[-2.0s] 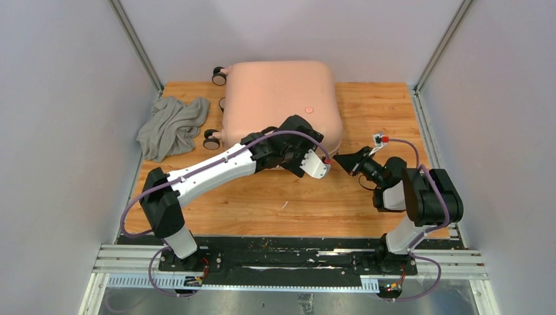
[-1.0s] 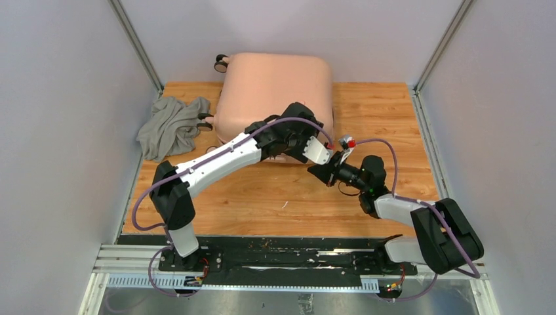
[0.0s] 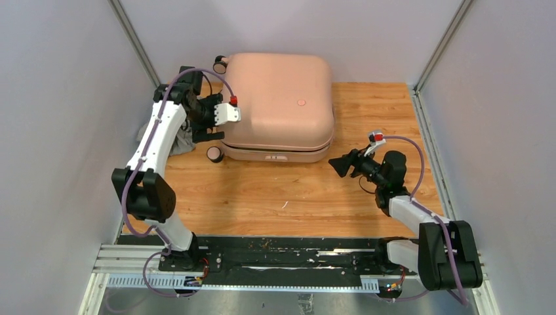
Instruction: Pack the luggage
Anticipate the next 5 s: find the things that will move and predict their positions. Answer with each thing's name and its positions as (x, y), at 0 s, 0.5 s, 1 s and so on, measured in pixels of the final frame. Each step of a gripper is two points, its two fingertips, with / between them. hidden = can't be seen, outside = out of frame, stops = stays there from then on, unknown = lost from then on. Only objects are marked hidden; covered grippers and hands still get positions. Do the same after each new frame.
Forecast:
pink hard-shell suitcase: (276, 107) (276, 107) (276, 107) (276, 107) (276, 107) (276, 107) (276, 110) (276, 113) (280, 117) (284, 118) (285, 118)
robot's left gripper: (208, 115)/(209, 140) (211, 120)/(209, 138) (211, 118)/(211, 129) (211, 118)/(211, 129) (211, 118)/(212, 129) (211, 118)/(212, 129) (211, 120)/(212, 131) (211, 123)/(213, 135) (210, 128)/(213, 140) (222, 132)/(226, 143) (223, 133)/(227, 144)
robot's right gripper: (330, 159)/(342, 156) (329, 160)/(340, 156) (326, 152)/(335, 145) (325, 150)/(329, 147) (327, 146)/(328, 146) (328, 146)/(328, 146) (321, 154)/(321, 154) (324, 158)/(324, 158) (319, 163)/(319, 163) (320, 160)/(321, 160) (334, 149)/(350, 145)

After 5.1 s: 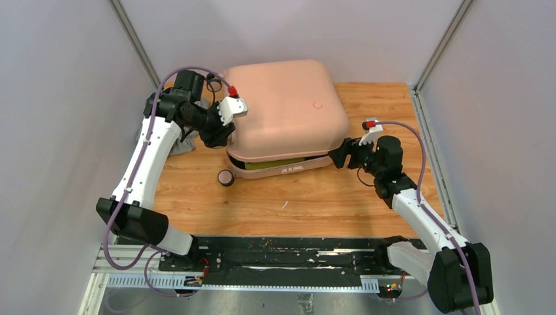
pink hard-shell suitcase: (285, 118) (284, 118) (283, 116) (278, 113) (276, 111) (275, 110) (276, 107) (277, 104) (277, 103) stops
robot's left gripper: (223, 132)/(227, 143) (222, 131)/(226, 142) (220, 119)/(228, 144) (244, 140)/(237, 170) (258, 147)/(247, 169) (267, 131)/(256, 149) (271, 130)/(258, 146) (275, 128)/(264, 146) (275, 121)/(266, 140) (272, 118)/(264, 138) (273, 114)/(265, 134)
robot's right gripper: (329, 152)/(345, 149) (298, 156)/(310, 156) (293, 146)/(302, 148) (286, 144)/(295, 146) (286, 134)/(293, 134) (298, 123)/(305, 122) (341, 124)/(355, 126) (340, 133)/(354, 136) (330, 135)/(338, 133) (331, 132)/(333, 131) (332, 131)/(332, 131)

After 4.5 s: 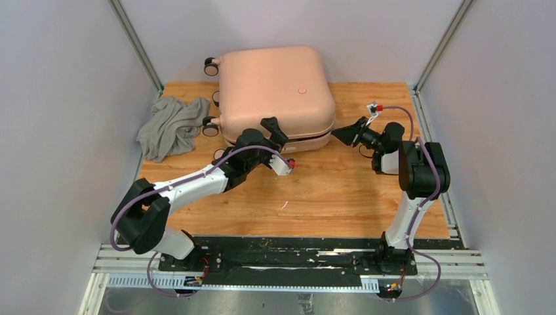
robot's left gripper: (272, 118)/(264, 138) (273, 113)/(265, 134) (276, 112)/(269, 132) (274, 93)/(268, 119) (196, 102)/(198, 129) (207, 102)/(209, 126) (210, 110)/(211, 123) (210, 110)/(212, 122) (213, 108)/(216, 120) stops
robot's right gripper: (331, 132)/(333, 131) (332, 131)/(332, 131) (328, 135)/(328, 135) (316, 143)/(316, 143) (316, 144)/(316, 144) (316, 145)/(316, 145) (317, 147)/(318, 146) (320, 147)/(324, 144) (316, 144)/(323, 139) (320, 141)/(322, 139) (322, 139)/(322, 139)

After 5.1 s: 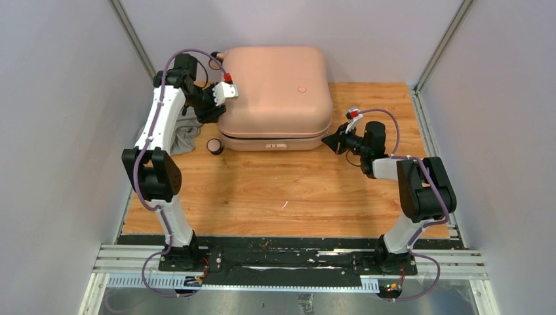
robot's left gripper: (214, 109)/(217, 121) (215, 109)/(218, 121) (211, 112)/(215, 125) (216, 113)/(216, 113) (214, 116)/(225, 137) (219, 125)/(227, 143) (221, 132)/(225, 141) (220, 127)/(224, 136) stops
robot's right gripper: (322, 139)/(322, 139) (322, 138)/(322, 138) (313, 143)/(313, 143) (305, 148)/(306, 148) (333, 125)/(353, 124) (330, 129)/(349, 129) (327, 132)/(344, 130) (327, 130)/(339, 127) (326, 129)/(331, 126) (328, 125)/(329, 124) (328, 125)/(328, 125)

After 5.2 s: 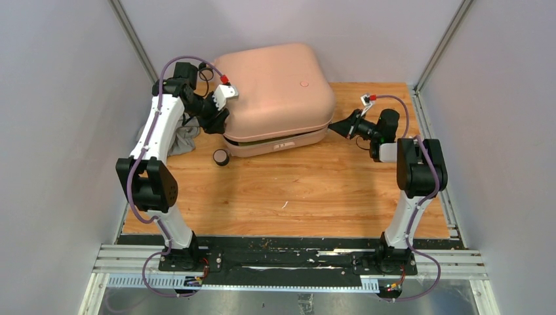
pink hard-shell suitcase: (274, 100) (274, 100) (274, 101) (274, 103) (275, 107) (278, 111) (280, 112) (280, 112) (280, 112) (279, 112) (274, 108)
robot's left gripper: (220, 122)/(224, 131) (221, 122)/(225, 132) (219, 124)/(224, 133) (221, 132)/(225, 141) (227, 137)/(232, 146) (241, 146)/(245, 155) (204, 86)/(221, 106) (197, 91)/(214, 104) (206, 100)/(219, 114) (205, 116)/(213, 125) (211, 134)/(211, 134)
robot's right gripper: (329, 125)/(329, 125) (326, 127)/(326, 127) (325, 132)/(325, 132) (299, 144)/(299, 144) (270, 156)/(270, 156) (261, 175)/(271, 169) (291, 167)/(307, 168) (293, 169)/(308, 171) (299, 166)/(311, 170) (308, 152)/(316, 155) (322, 130)/(337, 133)

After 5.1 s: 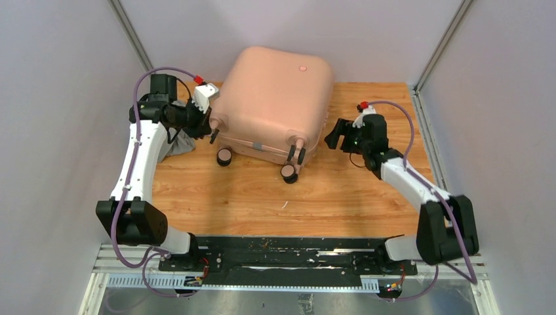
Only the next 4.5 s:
robot's left gripper: (211, 131)/(212, 132) (201, 124)/(219, 139) (202, 127)/(221, 139) (212, 125)/(222, 129) (212, 122)/(219, 124) (218, 108)/(223, 111) (209, 118)/(229, 127) (205, 131)/(225, 140) (210, 132)/(220, 135) (209, 130)/(219, 132)
robot's right gripper: (326, 138)/(344, 140) (334, 149)/(355, 151) (331, 149)/(351, 152) (323, 150)/(338, 149) (310, 153)/(320, 148) (309, 156)/(315, 152) (310, 155)/(313, 153) stops

